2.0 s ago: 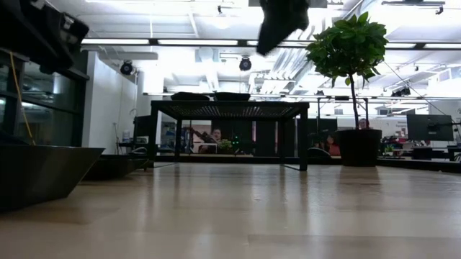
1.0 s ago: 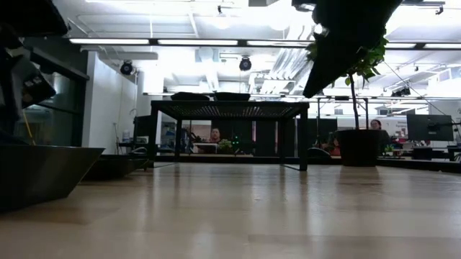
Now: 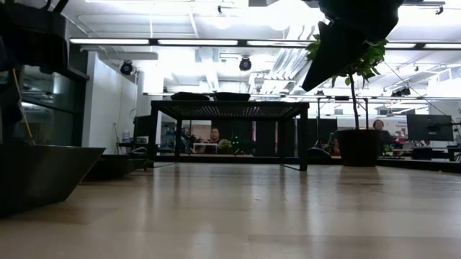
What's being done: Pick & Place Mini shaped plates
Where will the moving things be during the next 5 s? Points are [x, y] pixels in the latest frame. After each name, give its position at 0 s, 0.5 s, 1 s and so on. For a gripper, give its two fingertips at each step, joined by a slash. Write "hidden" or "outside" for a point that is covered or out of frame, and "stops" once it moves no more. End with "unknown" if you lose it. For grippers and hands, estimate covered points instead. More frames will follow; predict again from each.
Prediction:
black square mini dish: [27, 178] [18, 164] [1, 161] [33, 122] [143, 51] [219, 16] [223, 52] [232, 77] [233, 86] [231, 93] [233, 95]
robot's left gripper: outside outside outside [43, 132]/[43, 132] [169, 47]/[169, 47] [221, 16]/[221, 16] [214, 52]/[214, 52] [219, 77]/[219, 77] [220, 84]/[220, 83] [216, 86]/[220, 84] [219, 81]/[222, 78]
robot's right gripper: [305, 89]/[307, 87] [303, 87]/[306, 85] [303, 87]/[306, 86] [307, 94]/[310, 92] [324, 117]/[327, 114] [329, 111]/[332, 109] [327, 107]/[331, 107] [325, 106]/[329, 105] [324, 105]/[328, 105] [324, 105]/[328, 105] [327, 108]/[331, 107]

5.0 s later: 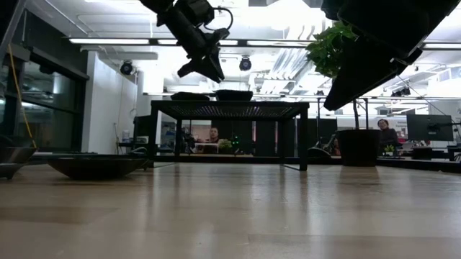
robot's left gripper: [219, 81]/[222, 78] [206, 59]/[208, 57] [154, 48]/[151, 47] [107, 45]/[100, 44] [59, 101]/[44, 101] [65, 133]/[51, 136] [67, 160]/[55, 165] [71, 164]/[59, 170] [71, 164]/[59, 170] [71, 165]/[58, 171] [72, 174]/[60, 181]

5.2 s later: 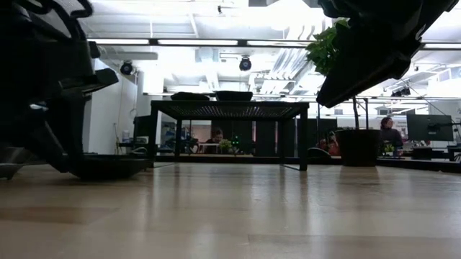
black leaf-shaped mini dish: [105, 168] [105, 168] [107, 168] [114, 159] [126, 126] [142, 83] [162, 47] [180, 34] [180, 51] [181, 68] [183, 82]
robot's left gripper: [79, 166]/[68, 173] [77, 167]/[66, 173] [75, 168]/[72, 169] [76, 165]/[75, 166] [94, 123]/[94, 123] [112, 81]/[112, 81] [140, 48]/[140, 48] [158, 39]/[158, 39] [168, 65]/[168, 65] [168, 61]/[168, 61] [168, 87]/[168, 87]
robot's right gripper: [320, 103]/[325, 105] [320, 103]/[325, 105] [320, 103]/[325, 105] [321, 103]/[325, 105] [321, 103]/[325, 105] [320, 103]/[325, 105] [319, 102]/[324, 104] [319, 102]/[323, 104] [310, 104]/[315, 105] [297, 110]/[303, 109] [289, 113]/[294, 111]

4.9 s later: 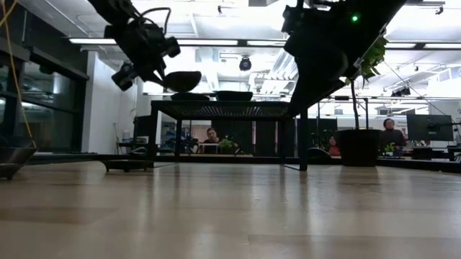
black leaf-shaped mini dish: [181, 81] [187, 86] [192, 90] [191, 93] [189, 93] [188, 86] [190, 83] [188, 83] [187, 91] [187, 96] [187, 96]
robot's left gripper: [167, 86]/[167, 86] [169, 96]/[169, 96] [175, 91]/[175, 91] [177, 92]/[177, 92] [177, 92]/[177, 92] [179, 83]/[179, 83] [187, 77]/[187, 77] [184, 77]/[184, 77] [181, 79]/[182, 78] [180, 79]/[181, 79] [161, 70]/[159, 69]

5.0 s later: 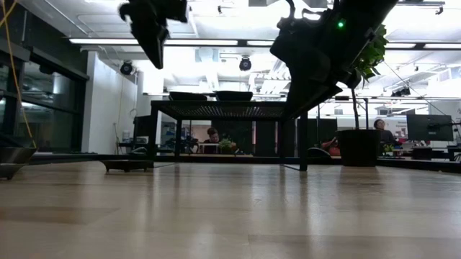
robot's left gripper: [161, 70]/[159, 69] [101, 81]/[96, 81] [20, 126]/[12, 126] outside outside outside outside outside outside outside outside
robot's right gripper: [285, 116]/[292, 116] [302, 108]/[309, 108] [307, 98]/[314, 99] [306, 97]/[313, 98] [304, 95]/[310, 97] [303, 95]/[310, 97] [302, 95]/[308, 97] [301, 95]/[308, 97] [300, 94]/[307, 96] [300, 93]/[306, 95] [298, 91]/[304, 93]

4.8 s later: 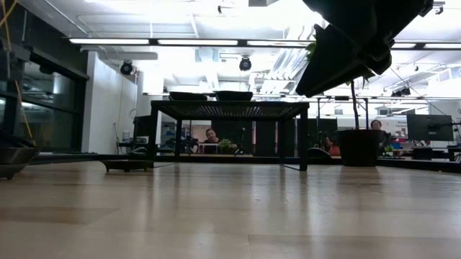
glossy black angular mini dish: [12, 156] [12, 156] [12, 156] [12, 156] [16, 122] [84, 45] [176, 8] [216, 26] [227, 53] [232, 77] [228, 79]
robot's left gripper: outside outside outside outside outside [52, 6]/[52, 6] [161, 6]/[161, 6] [196, 35]/[196, 35] [215, 55]/[215, 55] [217, 78]/[217, 78] [214, 79]/[214, 79]
robot's right gripper: [299, 92]/[305, 94] [297, 91]/[304, 93] [297, 91]/[304, 93] [296, 91]/[303, 93] [298, 92]/[304, 94] [329, 92]/[335, 93] [335, 92]/[340, 92] [331, 90]/[337, 91] [327, 97]/[333, 98] [322, 94]/[329, 97] [318, 91]/[325, 95]

